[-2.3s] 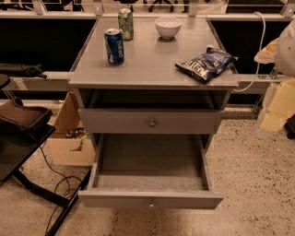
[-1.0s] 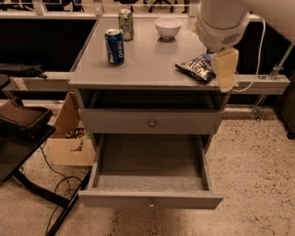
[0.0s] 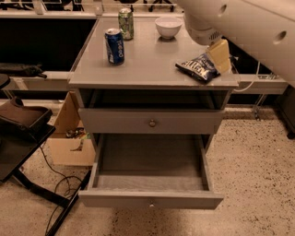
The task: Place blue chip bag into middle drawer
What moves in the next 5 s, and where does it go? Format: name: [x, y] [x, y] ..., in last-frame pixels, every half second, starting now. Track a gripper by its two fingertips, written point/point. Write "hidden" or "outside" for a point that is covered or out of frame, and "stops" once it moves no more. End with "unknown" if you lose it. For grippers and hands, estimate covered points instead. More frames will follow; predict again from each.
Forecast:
blue chip bag: [206, 65] [206, 65] [206, 65] [205, 65] [202, 62] [200, 59] [199, 58] [209, 40] [220, 23] [221, 56] [212, 88]
robot gripper with yellow fingers: [189, 29]/[226, 75] [187, 34]/[228, 72] [183, 40]/[225, 68] [184, 47]/[215, 67] [187, 51]/[208, 65] [192, 54]/[201, 61] [194, 55]/[199, 59] [204, 36]/[209, 41] [215, 16]/[220, 22] [218, 51]/[223, 57] [210, 82]/[215, 90]

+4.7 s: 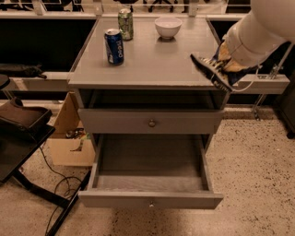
blue chip bag: [222, 67] [207, 96] [200, 111] [199, 125] [201, 147] [198, 155] [190, 161] [189, 161] [189, 161] [186, 165] [183, 170]
robot gripper with yellow fingers: [219, 62]/[224, 69] [205, 89]/[210, 97] [199, 104]/[203, 112] [198, 119]/[202, 127] [200, 142]/[204, 148] [197, 150]/[199, 156] [189, 156]/[191, 162] [187, 156]/[190, 162] [187, 156]/[189, 162] [186, 147]/[195, 171] [184, 139]/[200, 180]

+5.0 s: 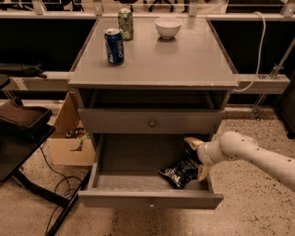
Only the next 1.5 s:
robot gripper with yellow fingers: [184, 139]/[200, 180] [189, 142]/[204, 183] [191, 142]/[208, 183] [194, 142]/[212, 182]

